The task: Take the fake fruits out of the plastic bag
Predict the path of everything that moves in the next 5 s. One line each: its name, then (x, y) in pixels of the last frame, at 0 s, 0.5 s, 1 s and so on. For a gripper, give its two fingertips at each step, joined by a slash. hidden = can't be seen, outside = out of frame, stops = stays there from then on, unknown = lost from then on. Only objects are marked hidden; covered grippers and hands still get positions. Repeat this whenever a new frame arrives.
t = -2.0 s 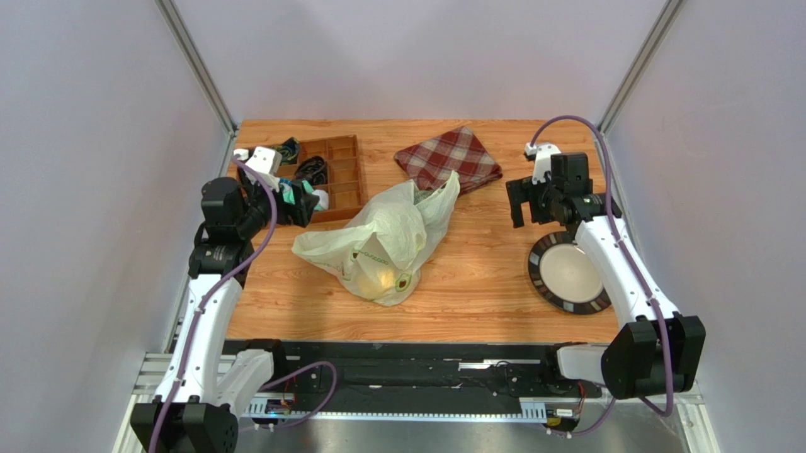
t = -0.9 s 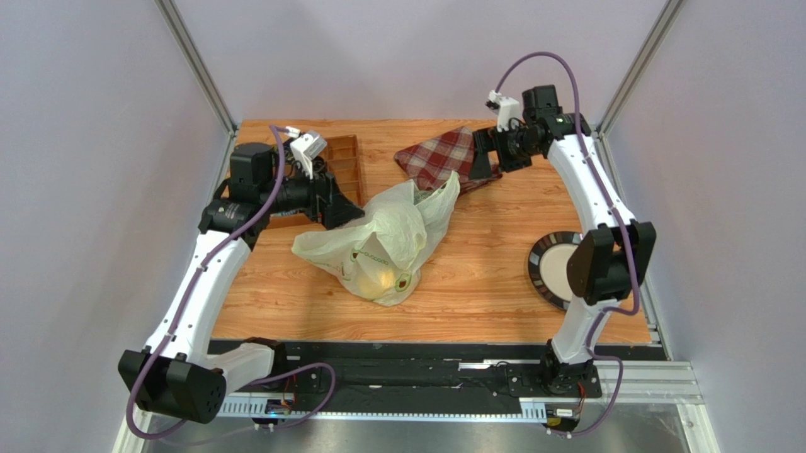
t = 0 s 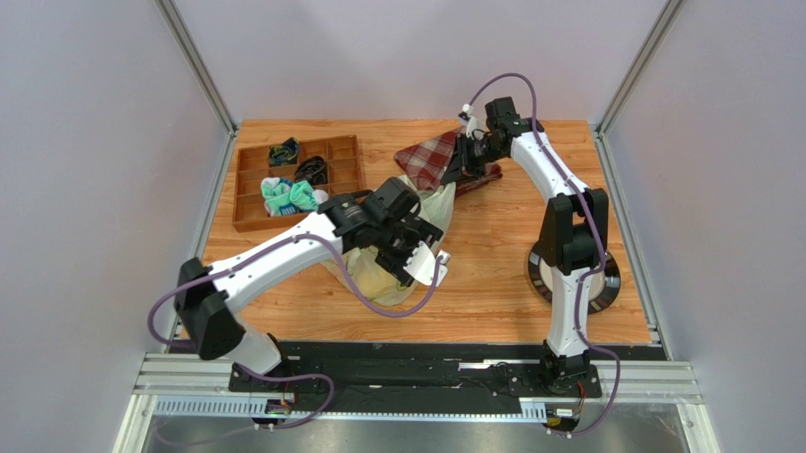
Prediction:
pale green plastic bag: (384, 240) (390, 239) (400, 230) (412, 158) (425, 203) (423, 203) (425, 203) (426, 203) (425, 204) (425, 212) (426, 219)
plate with dark striped rim: (573, 272) (573, 272) (573, 272) (573, 272) (573, 272) (573, 272) (573, 272) (575, 271) (524, 257) (464, 274) (452, 297)
green netted melon: hidden hidden hidden hidden (439, 197) (443, 199) (443, 199) (443, 199) (445, 200) (447, 211) (447, 223)
robot's left gripper: (425, 237)/(408, 264) (438, 230)/(421, 248) (414, 198)/(414, 198) (357, 66)/(357, 66) (360, 225)/(360, 225) (370, 183)/(370, 183) (376, 171)/(376, 171) (375, 170)/(375, 170) (371, 171)/(371, 171) (365, 173)/(365, 173) (365, 184)/(365, 184)
robot's right gripper: (443, 182)/(446, 183) (456, 187)/(457, 188) (472, 165)/(473, 165) (489, 85)/(489, 85) (500, 201)/(517, 195) (489, 198)/(516, 172) (528, 287)/(547, 264) (533, 291)/(546, 272) (513, 276)/(513, 274) (446, 316)/(445, 314) (453, 355)/(446, 328)

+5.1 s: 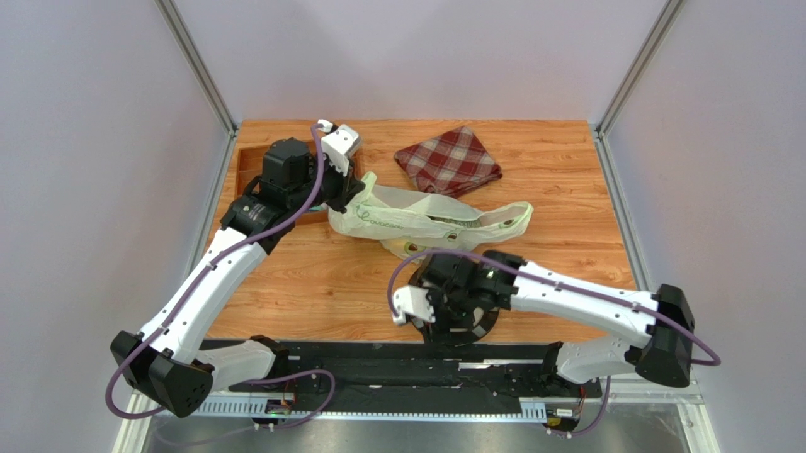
pale green plastic bag: (426, 220) (420, 224) (413, 222) (415, 203) (423, 203) (426, 216) (426, 218) (426, 219) (426, 218) (425, 218) (420, 209)
green netted melon: (447, 225) (447, 229) (453, 226) hidden (462, 211) (467, 228) (468, 229) (467, 229) (467, 229) (467, 229) (464, 220)
yellow-orange citrus fruit: hidden hidden (422, 242) hidden (432, 226) (441, 235) hidden (435, 229) (433, 229) hidden (429, 216)
yellow banana bunch: hidden (403, 231) (407, 234) hidden (414, 219) hidden hidden (417, 220) (416, 220) hidden hidden
robot's left gripper: (364, 185)/(364, 185) (353, 211)/(353, 211) (343, 224)/(343, 224) (345, 166)/(345, 166) (355, 195)/(355, 195) (360, 218)/(360, 218) (364, 207)/(364, 207) (362, 204)/(362, 204) (365, 199)/(365, 199) stops
robot's right gripper: (449, 343)/(444, 315) (458, 222)/(471, 195) (450, 224)/(459, 205) (464, 136)/(464, 136) (492, 176)/(501, 166) (454, 210)/(460, 198) (447, 246)/(448, 243) (435, 222)/(441, 208) (432, 216)/(440, 200) (432, 229)/(436, 222) (433, 221)/(439, 208)

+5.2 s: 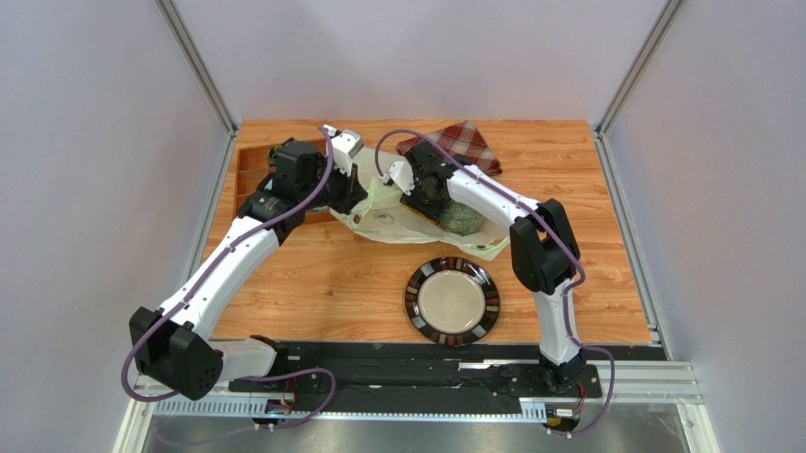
green netted melon: (462, 216) (462, 208) (462, 207) (461, 206) (455, 198) (453, 197) (462, 205) (478, 264) (469, 278) (451, 277) (438, 288)
robot's left gripper: (366, 194)/(366, 194) (367, 193)/(367, 193) (369, 192)/(369, 192) (380, 140)/(380, 140) (384, 149)/(384, 149) (384, 151)/(384, 151) (384, 153)/(384, 153) (380, 162)/(380, 162) (375, 176)/(375, 176) (372, 195)/(372, 195) (371, 199)/(371, 199)
robot's right gripper: (431, 217)/(436, 208) (437, 218)/(437, 218) (439, 217)/(442, 211) (426, 203)/(430, 194) (417, 203)/(425, 190) (426, 196)/(427, 196) (440, 184)/(440, 184) (458, 261)/(458, 261) (449, 280)/(453, 265) (431, 222)/(434, 211) (422, 215)/(425, 210)

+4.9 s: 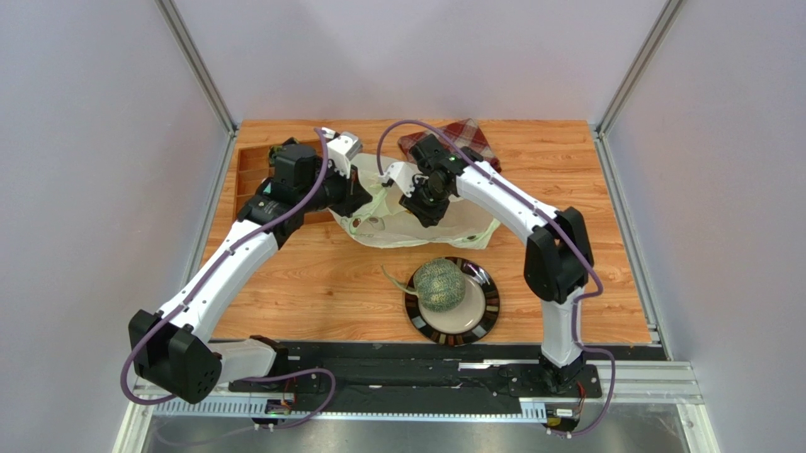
green netted melon: (440, 284) (432, 302) stops
yellow-orange citrus fruit: hidden (423, 214) (423, 217) (422, 216) (435, 214) (488, 232) (493, 265) (467, 270) (453, 275) stops
robot's left gripper: (370, 197)/(370, 197) (372, 203)/(372, 203) (373, 205)/(373, 205) (372, 206)/(372, 206) (373, 201)/(373, 201) (374, 190)/(374, 190) (374, 190)/(374, 190) (373, 190)/(373, 190) (376, 191)/(376, 191) (380, 182)/(380, 182) (391, 162)/(391, 162)
robot's right gripper: (426, 225)/(429, 219) (420, 207)/(424, 201) (417, 221)/(427, 206) (419, 227)/(428, 215) (423, 208)/(431, 191) (514, 225)/(531, 219) (482, 268)/(496, 263) (455, 266)/(478, 259) (480, 189)/(498, 175) (444, 205)/(448, 198) (460, 213)/(462, 209)

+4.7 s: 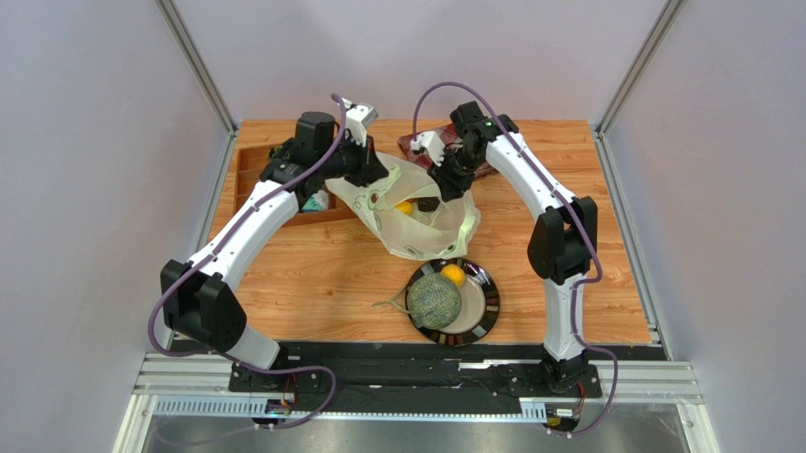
pale green plastic bag: (408, 206) (441, 211) (459, 222) (458, 217) (448, 210) (443, 205) (448, 204) (451, 204) (445, 206) (441, 210) (476, 228)
dark purple-brown fruit: (428, 204) hidden hidden hidden hidden hidden (479, 206) (481, 276) (471, 295) stops
yellow banana bunch: (404, 208) hidden hidden hidden hidden hidden hidden hidden hidden (445, 218) hidden
robot's left gripper: (387, 172)/(387, 172) (408, 170)/(408, 170) (430, 184)/(430, 184) (409, 161)/(409, 161) (400, 183)/(400, 183) (402, 188)/(402, 188) (403, 184)/(403, 184) (402, 186)/(402, 186) (397, 189)/(397, 189) (389, 202)/(389, 202) (383, 219)/(383, 219)
robot's right gripper: (446, 201)/(448, 194) (516, 250)/(519, 246) (508, 237)/(512, 230) (479, 225)/(481, 219) (464, 224)/(475, 205) (458, 206)/(465, 195) (471, 195)/(479, 181) (483, 292)/(488, 277) (465, 253)/(477, 225) (454, 213)/(464, 198) (528, 265)/(542, 256)

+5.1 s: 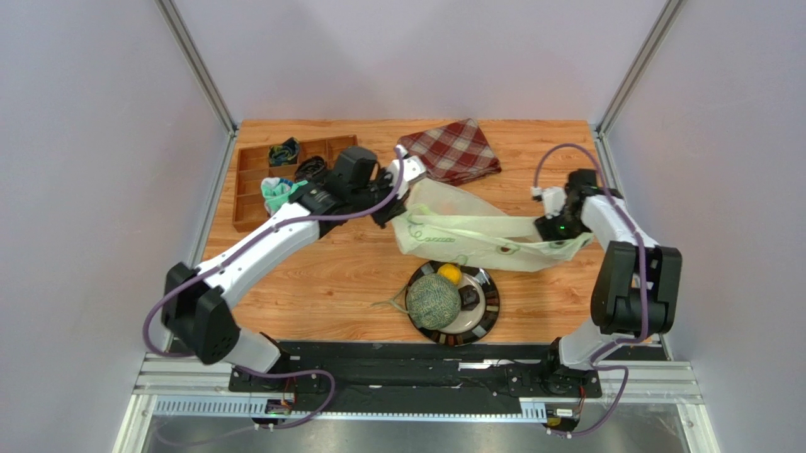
pale green plastic bag: (484, 232) (489, 228) (484, 223) (481, 229) (482, 230) (489, 225) (491, 224) stops
yellow-orange citrus fruit: (448, 276) (448, 276) (448, 276) (448, 276) (448, 276) (448, 276) (448, 276) (448, 276) (448, 275) (440, 271) (430, 271)
dark purple-brown fruit: (469, 297) (469, 297) (469, 297) (469, 297) (469, 297) (469, 297) (469, 297) (469, 297) (468, 294) (463, 281) (457, 275)
yellow banana bunch: hidden (500, 245) (500, 234) (498, 248) (501, 247) (503, 238) (509, 234) (501, 283) (498, 310) (498, 296) (484, 299)
robot's left gripper: (403, 210)/(403, 210) (424, 198)/(424, 198) (428, 210)/(428, 210) (431, 208)/(431, 208) (433, 207)/(433, 207) (435, 209)/(435, 209) (439, 207)/(439, 207) (446, 197)/(446, 197) (441, 206)/(441, 206) stops
robot's right gripper: (552, 260)/(568, 253) (515, 247)/(540, 230) (496, 222)/(524, 213) (495, 236)/(523, 222) (485, 246)/(515, 234) (487, 238)/(517, 227) (495, 234)/(516, 222) (487, 279)/(497, 254) (483, 319)/(486, 293) (486, 300)/(493, 276) (474, 304)/(488, 277)

